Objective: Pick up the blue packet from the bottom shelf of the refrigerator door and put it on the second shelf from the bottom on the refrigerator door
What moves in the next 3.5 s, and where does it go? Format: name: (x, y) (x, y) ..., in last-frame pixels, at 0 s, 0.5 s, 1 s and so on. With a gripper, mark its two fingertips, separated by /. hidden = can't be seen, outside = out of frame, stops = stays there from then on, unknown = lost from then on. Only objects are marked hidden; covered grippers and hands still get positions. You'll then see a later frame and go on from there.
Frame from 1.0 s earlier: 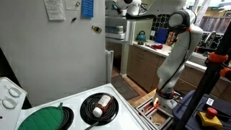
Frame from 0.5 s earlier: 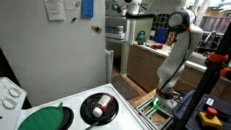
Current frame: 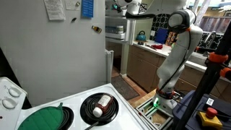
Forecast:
gripper: outside/(117, 9) outside/(119, 2) outside/(119, 6) outside/(121, 8) (122, 0)/(122, 10) (126, 10)/(126, 17) (126, 14)/(126, 21) (127, 9)/(127, 17)

